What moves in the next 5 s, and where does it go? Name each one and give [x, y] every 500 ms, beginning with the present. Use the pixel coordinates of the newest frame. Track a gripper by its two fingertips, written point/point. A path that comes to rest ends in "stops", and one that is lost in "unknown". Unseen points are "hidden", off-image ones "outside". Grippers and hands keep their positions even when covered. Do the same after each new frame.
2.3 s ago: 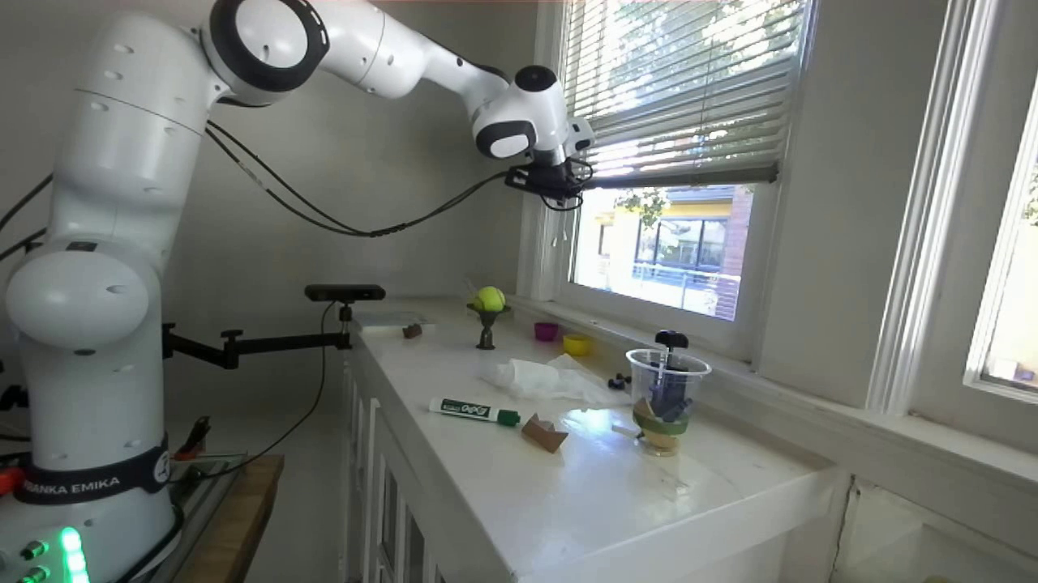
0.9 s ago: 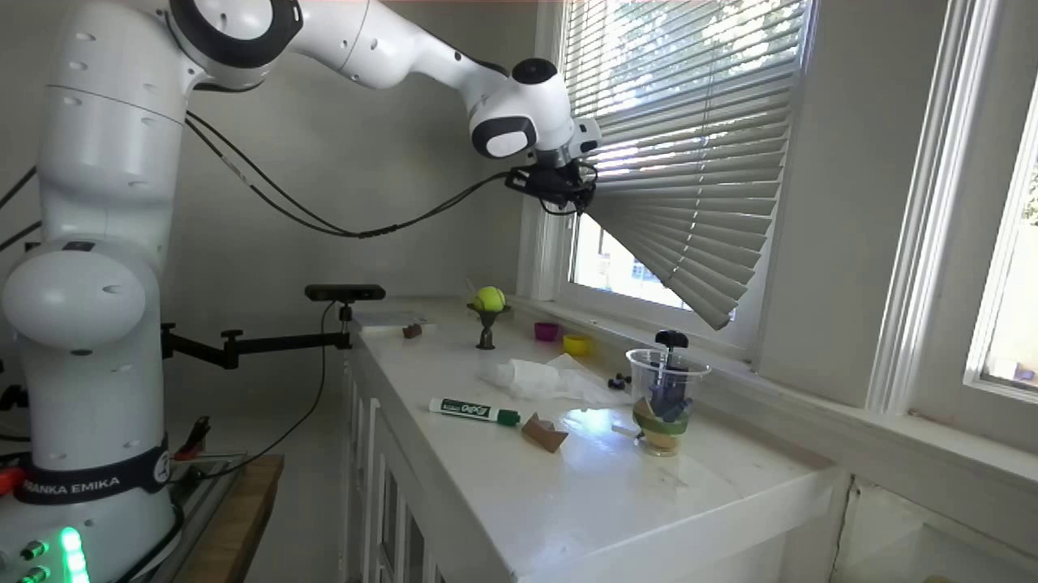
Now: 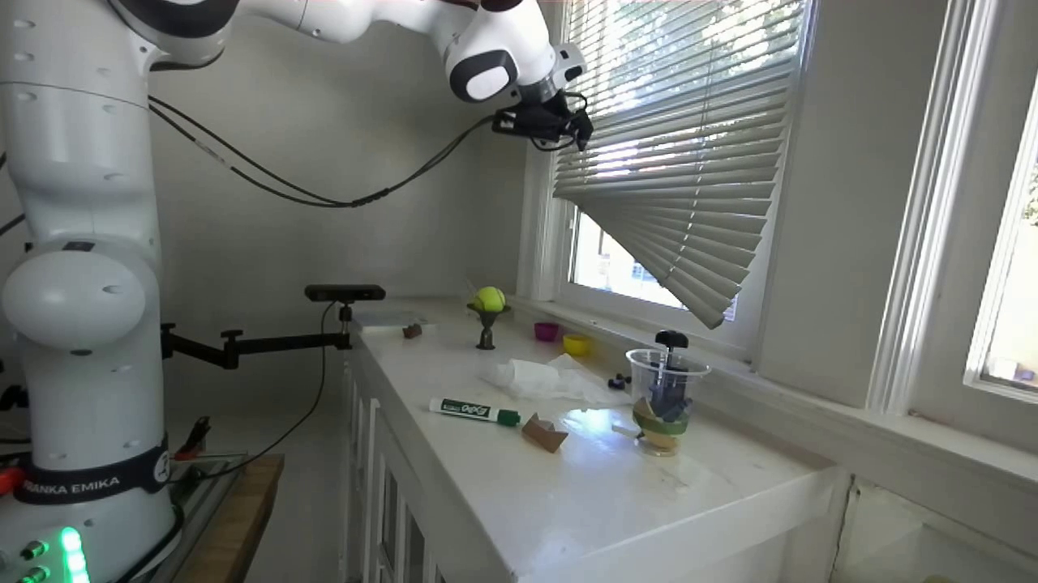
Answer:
gripper: [580, 148]/[545, 143] [588, 143]/[553, 139] [595, 138]/[560, 134] [591, 126]/[556, 123] [577, 121]/[542, 116] [558, 117]/[524, 110] [560, 118]/[526, 113] [572, 120]/[537, 120] [579, 122]/[544, 123] [585, 122]/[550, 123] [590, 124]/[555, 126]

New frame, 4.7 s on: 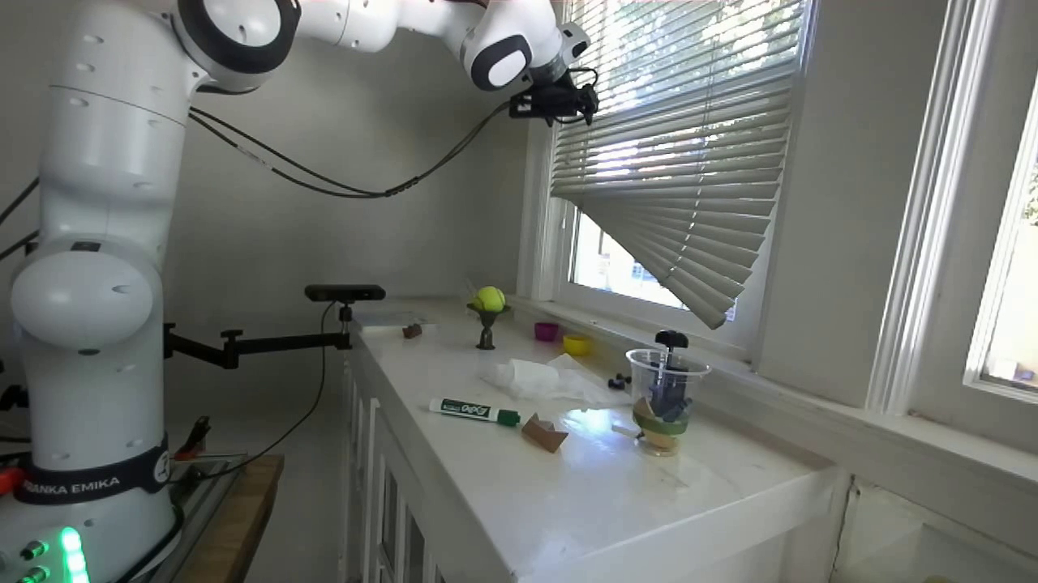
gripper: [587, 122]/[551, 124] [592, 124]/[557, 126] [593, 123]/[558, 125] [591, 125]/[562, 127] [586, 128]/[572, 128] [594, 125]/[563, 127] [591, 121]/[556, 123] [582, 120]/[547, 121] [582, 140]/[554, 140] [576, 142]/[566, 142] [572, 142]/[571, 142]

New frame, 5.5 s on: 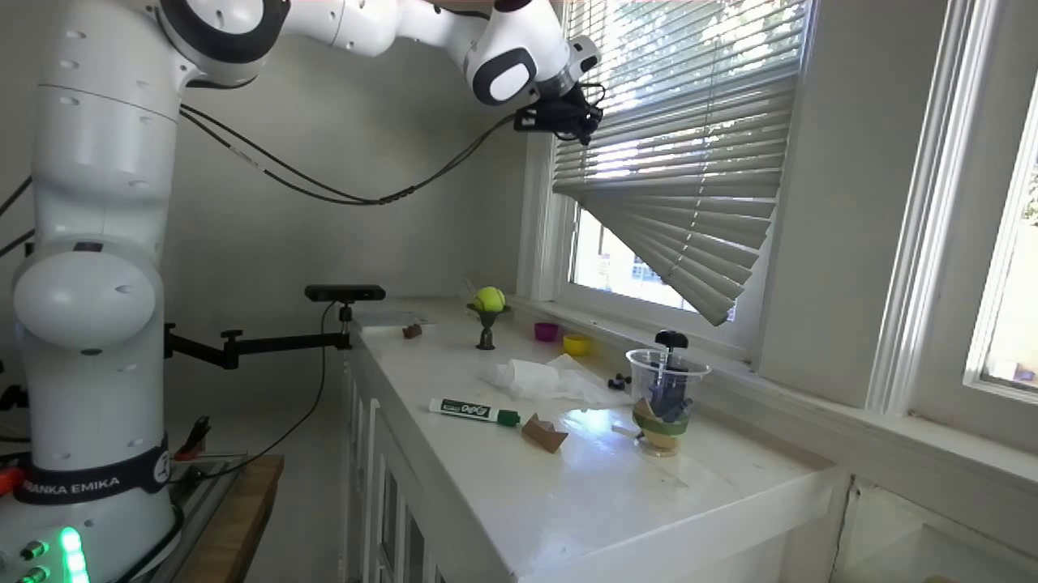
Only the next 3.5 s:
gripper: [585, 142]/[584, 142] [583, 162]/[583, 162] [570, 151]/[569, 151] [549, 103]/[548, 104] [542, 79]/[542, 79] [555, 83]/[545, 87] [582, 87]/[553, 96] [586, 111]/[551, 117]

